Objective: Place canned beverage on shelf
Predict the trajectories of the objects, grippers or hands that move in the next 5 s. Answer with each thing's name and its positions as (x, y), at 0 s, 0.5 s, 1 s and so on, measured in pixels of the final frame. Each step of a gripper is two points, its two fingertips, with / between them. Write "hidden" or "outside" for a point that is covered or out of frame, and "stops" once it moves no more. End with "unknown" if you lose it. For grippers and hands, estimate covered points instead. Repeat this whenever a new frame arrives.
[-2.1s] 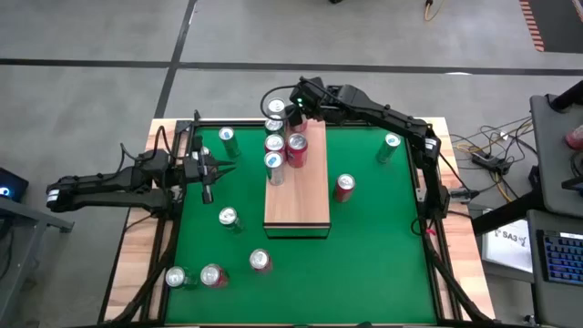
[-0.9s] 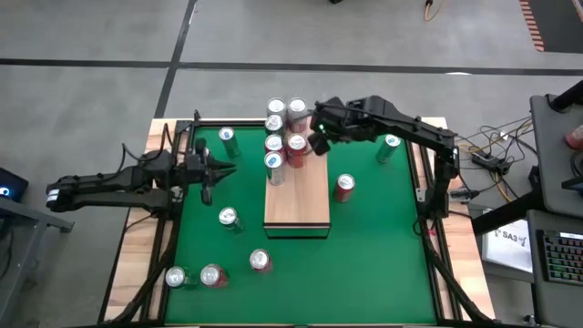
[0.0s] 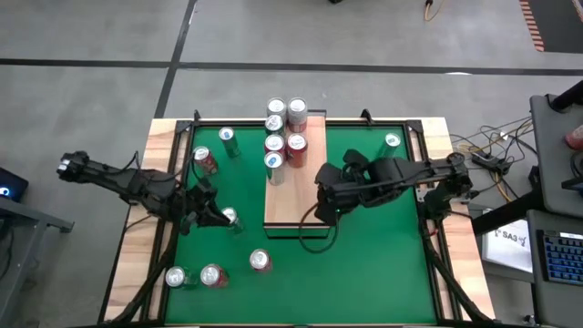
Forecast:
green soda can: (230, 220) (230, 220) (230, 220) (230, 220) (231, 220) (232, 221) (230, 225) (235, 229) (243, 232) (252, 235) (256, 236)
robot's left gripper: (229, 222)/(228, 224) (212, 220)/(212, 223) (222, 212)/(220, 225) (226, 206)/(223, 228) (229, 207)/(227, 228) (231, 209)/(230, 229) (225, 209)/(225, 227) (229, 217)/(223, 239) (239, 220)/(232, 242) (250, 222)/(243, 244) (257, 225)/(250, 246)
robot's right gripper: (326, 184)/(326, 184) (321, 191)/(321, 191) (320, 191)/(320, 191) (320, 192)/(320, 192) (320, 192)/(320, 192) (320, 191)/(320, 191) (309, 200)/(309, 200) (265, 216)/(265, 215) (263, 234)/(263, 216) (262, 246)/(261, 218) (259, 248)/(257, 222)

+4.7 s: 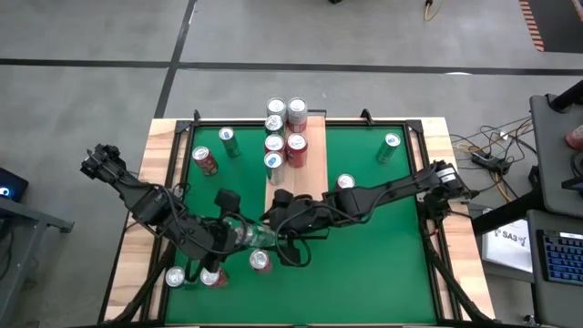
green soda can: (255, 236) (256, 236) (269, 217) (291, 162) (307, 140) (324, 118) (317, 124) (316, 127) (316, 130) stops
robot's left gripper: (254, 224)/(247, 246) (258, 224)/(250, 248) (254, 211)/(247, 237) (241, 198)/(237, 226) (230, 182)/(231, 210) (225, 169)/(230, 195) stops
robot's right gripper: (261, 248)/(260, 221) (259, 245)/(257, 225) (270, 227)/(271, 206) (286, 172)/(291, 152) (306, 129)/(316, 114) (316, 123)/(326, 112) (309, 129)/(319, 117) (307, 133)/(316, 121) stops

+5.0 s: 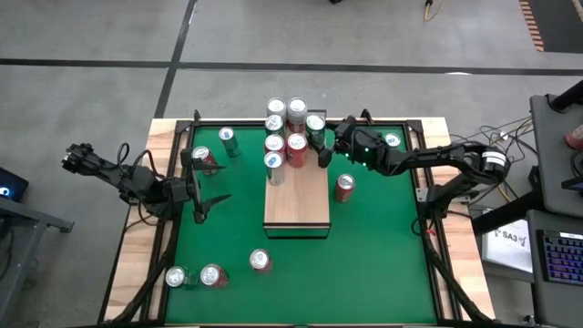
robot's left gripper: (226, 168)/(231, 194) (226, 168)/(231, 194) (226, 168)/(231, 194) (227, 168)/(231, 194) (231, 167)/(236, 192) (232, 150)/(240, 171) (243, 139)/(247, 147) stops
robot's right gripper: (307, 138)/(319, 122) (311, 135)/(324, 119) (312, 134)/(320, 123) (310, 136)/(320, 121) (324, 123)/(335, 111) (322, 115)/(324, 112) (308, 121)/(308, 121) (307, 128)/(307, 128) stops

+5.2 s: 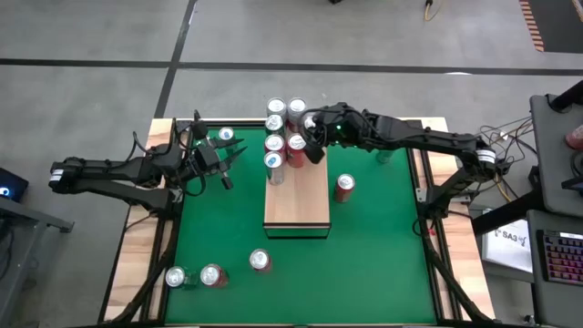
green soda can: (312, 132) (311, 131) (312, 132) (314, 134) (314, 135) (312, 136) (307, 135) (303, 133) stops
robot's left gripper: (244, 140)/(247, 145) (244, 140)/(247, 145) (244, 139)/(246, 144) (244, 139)/(246, 144) (245, 165)/(245, 171) (242, 168)/(242, 173) stops
robot's right gripper: (308, 131)/(308, 131) (306, 127)/(306, 127) (307, 130)/(307, 130) (309, 124)/(309, 124) (337, 125)/(337, 125) (328, 130)/(328, 130) (320, 131)/(320, 131) (315, 130)/(315, 130) (313, 127)/(313, 127) (309, 124)/(309, 124) (310, 121)/(310, 121)

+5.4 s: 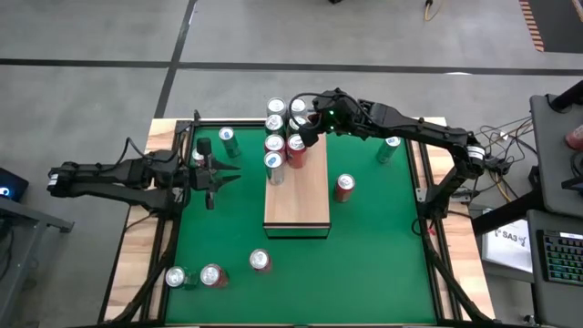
robot's left gripper: (241, 169)/(241, 175) (241, 169)/(241, 175) (241, 169)/(241, 175) (241, 169)/(242, 175) (248, 177)/(249, 182) (253, 213)/(252, 219) (242, 244)/(241, 250) (218, 275)/(217, 281) (212, 274)/(210, 290) (210, 265)/(208, 291) (212, 263)/(209, 287)
robot's right gripper: (308, 118)/(308, 118) (305, 119)/(305, 119) (303, 119)/(303, 119) (300, 119)/(300, 119) (304, 163)/(304, 163) (313, 210)/(313, 210) (317, 228)/(317, 228) (314, 239)/(314, 239) (314, 245)/(314, 245) stops

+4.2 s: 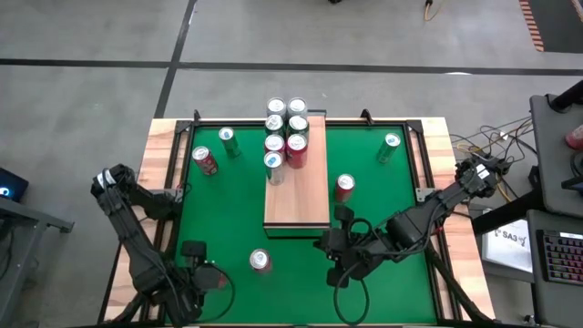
red soda can: (214, 276) (214, 276) (214, 276) (217, 279) (223, 276) (234, 267) (248, 255) (255, 249) (255, 246) (262, 227) (273, 208)
robot's left gripper: (208, 269)/(206, 291) (210, 264)/(208, 289) (214, 265)/(212, 288) (217, 269)/(214, 290) (222, 264)/(219, 287) (235, 253)/(230, 276) (248, 237)/(246, 260) (254, 236)/(251, 259) (257, 235)/(252, 263) (247, 212)/(245, 242) (239, 205)/(241, 235)
robot's right gripper: (314, 245)/(314, 245) (312, 246)/(312, 246) (310, 247)/(310, 247) (308, 248)/(308, 248) (300, 253)/(300, 252) (278, 266)/(278, 249) (259, 262)/(261, 233) (255, 259)/(255, 230) (255, 255)/(256, 232) (262, 237)/(264, 215) (271, 217)/(276, 196)

